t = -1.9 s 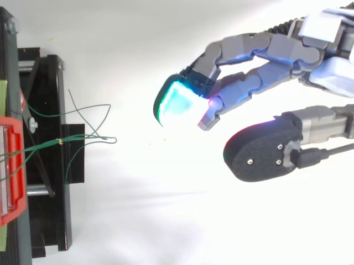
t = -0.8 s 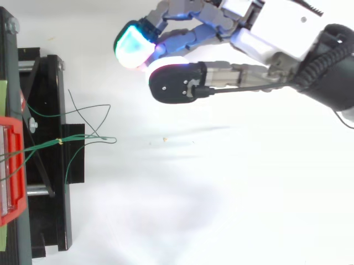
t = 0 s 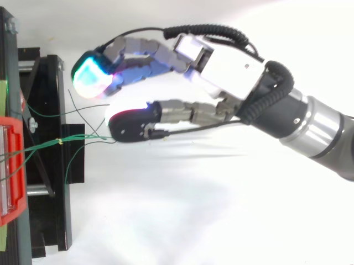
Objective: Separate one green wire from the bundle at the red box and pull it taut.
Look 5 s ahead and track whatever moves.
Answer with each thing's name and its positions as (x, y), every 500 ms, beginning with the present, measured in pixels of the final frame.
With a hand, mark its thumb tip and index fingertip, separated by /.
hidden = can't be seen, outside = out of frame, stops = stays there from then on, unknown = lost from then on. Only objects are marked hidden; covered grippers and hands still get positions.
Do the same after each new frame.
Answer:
green wire bundle: (61, 139) (62, 140) (62, 142) (63, 146) (63, 146) (65, 147) (67, 149) (71, 152) (75, 154) (81, 155) (85, 158)
robot hand: (107, 123)/(83, 97) (88, 154)/(63, 130) (75, 177)/(49, 154) (70, 191)/(42, 169) (71, 185)/(43, 167) (72, 178)/(48, 168) (73, 177)/(53, 170) (69, 179)/(57, 176) (66, 177)/(63, 180) (67, 174)/(72, 181) (71, 179)/(79, 184)

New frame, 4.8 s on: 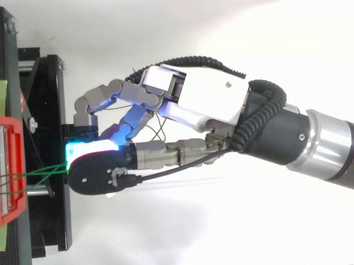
green wire bundle: (84, 156) (85, 162) (86, 168) (84, 167) (82, 166) (81, 165) (82, 162) (84, 166) (86, 166) (88, 170) (88, 170)
robot hand: (68, 172)/(77, 182) (74, 188)/(81, 185) (81, 204)/(85, 189) (84, 208)/(86, 188) (87, 212)/(86, 188) (86, 211)/(85, 187) (70, 196)/(78, 187) (71, 202)/(81, 192) (66, 187)/(82, 192) (70, 202)/(85, 197) (68, 196)/(85, 197)

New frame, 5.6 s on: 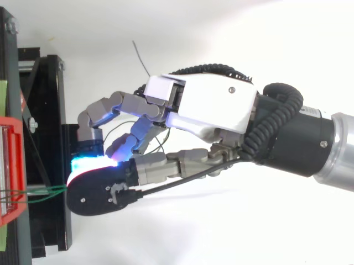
green wire bundle: (88, 169) (88, 173) (89, 176) (92, 175) (88, 181) (89, 179) (88, 181) (88, 179) (90, 179) (93, 178) (95, 182)
robot hand: (66, 190)/(86, 198) (68, 196)/(87, 200) (71, 202)/(88, 202) (80, 215)/(90, 203) (90, 228)/(90, 204) (79, 216)/(89, 205) (85, 231)/(85, 206) (78, 217)/(88, 205) (77, 212)/(89, 205) (75, 207)/(91, 205) (83, 222)/(91, 206)

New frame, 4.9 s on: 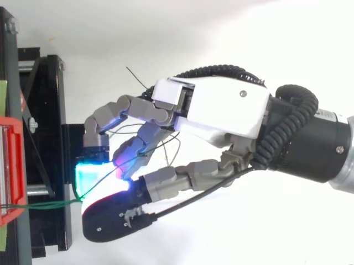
green wire bundle: (94, 182) (94, 181) (94, 179) (96, 177) (98, 178) (103, 180) (103, 182) (104, 185) (105, 185) (105, 185) (105, 182)
robot hand: (81, 220)/(91, 206) (89, 220)/(96, 204) (96, 218)/(102, 202) (82, 208)/(96, 204) (94, 215)/(105, 204) (100, 213)/(110, 203) (101, 214)/(112, 202) (106, 220)/(113, 202) (108, 222)/(113, 202) stops

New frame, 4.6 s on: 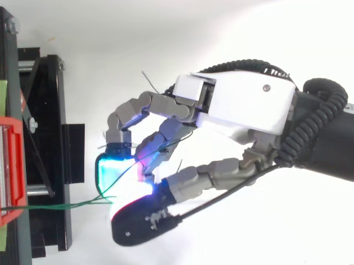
green wire bundle: (105, 185) (105, 182) (104, 179) (112, 173) (122, 164) (129, 163) (127, 168) (126, 169) (127, 166) stops
robot hand: (110, 225)/(114, 202) (110, 224)/(114, 200) (101, 203)/(115, 201) (126, 213)/(128, 190) (135, 187)/(146, 178) (144, 182)/(155, 174) (152, 196)/(153, 176) (151, 197)/(153, 177) (146, 189)/(153, 177) (149, 193)/(152, 177) (139, 176)/(149, 177)

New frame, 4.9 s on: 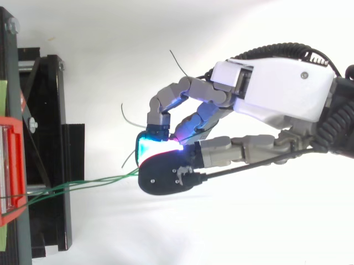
green wire bundle: (126, 165) (125, 165) (124, 165) (122, 165) (121, 166) (127, 166) (132, 167) (132, 163) (133, 155) (134, 152) (134, 150)
robot hand: (137, 172)/(150, 177) (147, 191)/(143, 175) (142, 182)/(142, 174) (141, 187)/(140, 176) (142, 201)/(139, 179) (136, 197)/(146, 183) (143, 199)/(152, 184) (148, 193)/(155, 176) (139, 167)/(157, 168) (142, 170)/(158, 164) (141, 161)/(158, 162)

